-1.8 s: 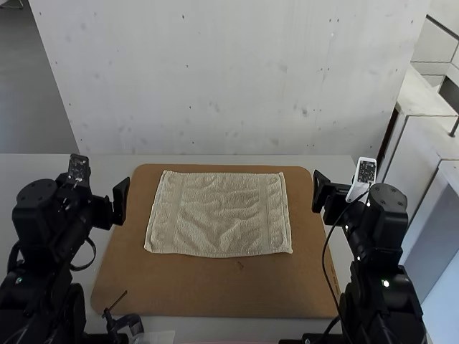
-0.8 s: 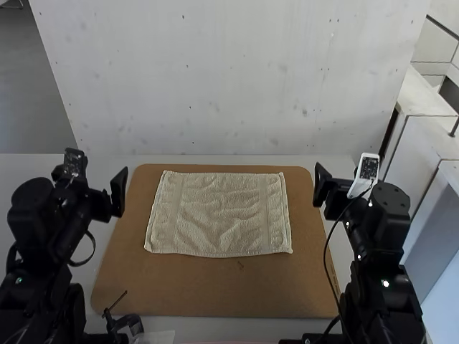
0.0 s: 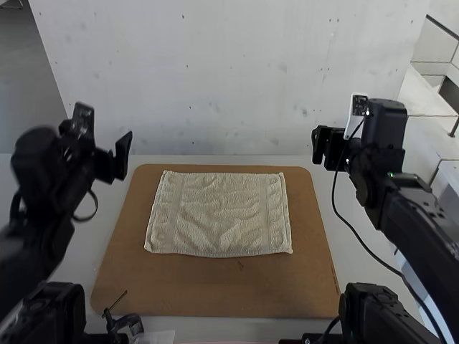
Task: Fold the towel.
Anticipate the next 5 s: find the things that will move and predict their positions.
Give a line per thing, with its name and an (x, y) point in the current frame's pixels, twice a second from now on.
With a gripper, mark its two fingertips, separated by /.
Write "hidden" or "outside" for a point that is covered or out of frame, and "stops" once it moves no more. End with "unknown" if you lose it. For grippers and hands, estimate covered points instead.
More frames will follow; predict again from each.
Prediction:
left gripper: (131, 131)/(88, 119) (151, 153)/(122, 141) (162, 170)/(143, 158) (163, 177)/(143, 163) (163, 178)/(143, 165) (162, 178)/(142, 164) (160, 176)/(140, 162) stops
right gripper: (313, 133)/(351, 142) (300, 156)/(333, 164) (286, 177)/(315, 183) (275, 185)/(300, 189) (269, 178)/(292, 182) (273, 178)/(291, 179) (279, 181)/(291, 180) (279, 177)/(288, 177) (277, 175)/(285, 175) (277, 177)/(286, 177) (279, 180)/(287, 180)

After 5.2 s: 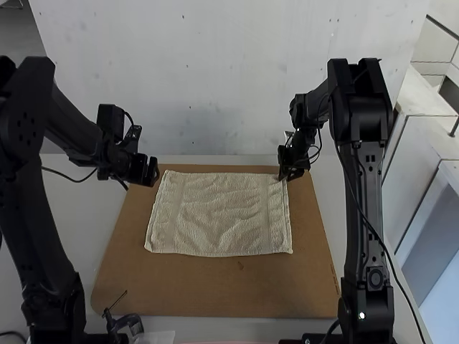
left gripper: (158, 178)/(138, 164) (158, 178)/(138, 165) (160, 179)/(141, 165) (170, 184)/(151, 171) (175, 182)/(155, 172) (174, 181)/(158, 174) (171, 181)/(161, 176) (171, 180)/(163, 176) (173, 180)/(167, 177) (181, 181)/(177, 178) (177, 179)/(173, 176)

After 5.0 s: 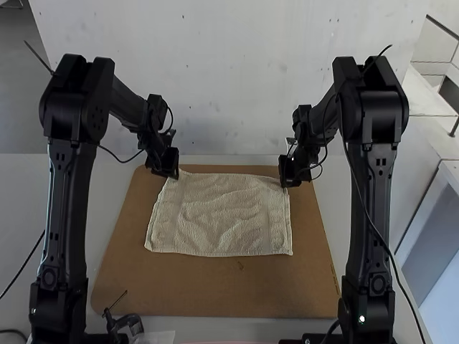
beige towel: (222, 214) (222, 214) (222, 211) (222, 208) (222, 207) (221, 214) (220, 219) (219, 223) (219, 226) (219, 230) (219, 232)
left gripper: (177, 179)/(173, 176) (171, 178)/(168, 175) (167, 178)/(163, 175) (162, 178)/(159, 175) (158, 180)/(155, 177) (154, 189)/(151, 186) (152, 199)/(149, 196) (151, 206)/(148, 203) (152, 213)/(149, 210) (152, 220)/(149, 217) (152, 224)/(149, 220)
right gripper: (283, 188)/(286, 187) (283, 188)/(286, 187) (286, 178)/(289, 177) (289, 167)/(292, 168) (292, 164)/(295, 165) (295, 188)/(298, 188) (295, 198)/(299, 199) (293, 207)/(297, 207) (291, 212)/(295, 213) (289, 218)/(293, 218) (288, 220)/(292, 221)

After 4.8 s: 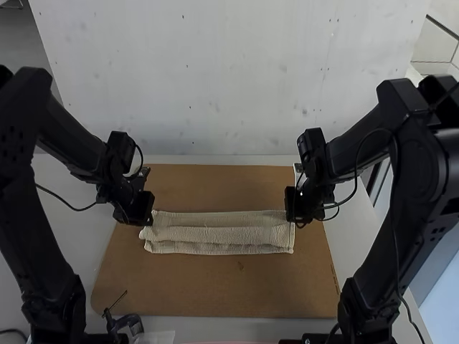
left gripper: (152, 224)/(149, 221) (153, 222)/(148, 219) (153, 220)/(148, 216) (154, 217)/(147, 211) (154, 210)/(145, 204) (153, 209)/(145, 203) (153, 210)/(144, 205) (147, 194)/(138, 188) (140, 172)/(131, 166) (133, 151)/(125, 146) (132, 147)/(123, 142)
right gripper: (288, 221)/(292, 221) (288, 219)/(293, 220) (288, 218)/(294, 219) (286, 217)/(295, 218) (289, 219)/(301, 221) (289, 214)/(303, 217) (288, 223)/(306, 227) (283, 226)/(302, 231) (281, 229)/(300, 234) (281, 227)/(296, 232) (285, 226)/(295, 230)

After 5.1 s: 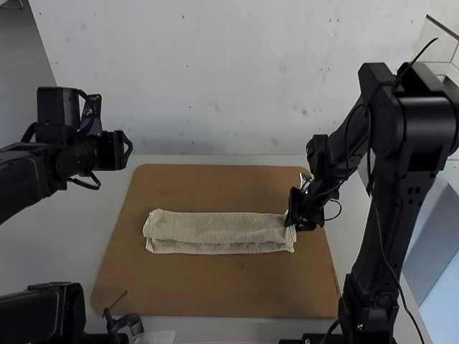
beige towel: (220, 232) (222, 231) (232, 226) (259, 224) (291, 222) (303, 219) (303, 213) (288, 209) (279, 211) (273, 211) (268, 214)
left gripper: (132, 147)/(123, 142) (132, 147)/(123, 142) (133, 149)/(124, 144) (133, 148)/(125, 143) (134, 152)/(125, 147) (134, 152)/(125, 147) (134, 155)/(126, 150) (135, 152)/(127, 147) (139, 154)/(130, 149) (141, 157)/(132, 152) (138, 160)/(130, 155)
right gripper: (285, 226)/(296, 230) (285, 223)/(292, 224) (296, 209)/(301, 211) (323, 212)/(328, 214) (355, 211)/(359, 212) (365, 203)/(369, 205) (348, 178)/(352, 179) (301, 166)/(305, 167) (273, 177)/(277, 178) (258, 182)/(263, 182) (246, 191)/(251, 191)

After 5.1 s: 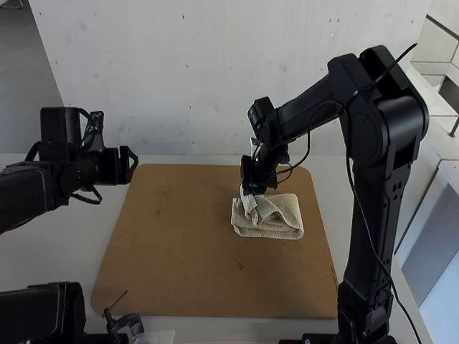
right gripper: (244, 193)/(248, 193) (248, 194)/(255, 195) (252, 194)/(262, 196) (249, 198)/(261, 200) (244, 205)/(256, 206) (244, 212)/(253, 212) (241, 212)/(247, 212) (236, 213)/(241, 212) (231, 205)/(240, 206) (235, 187)/(248, 191) (245, 183)/(257, 186)

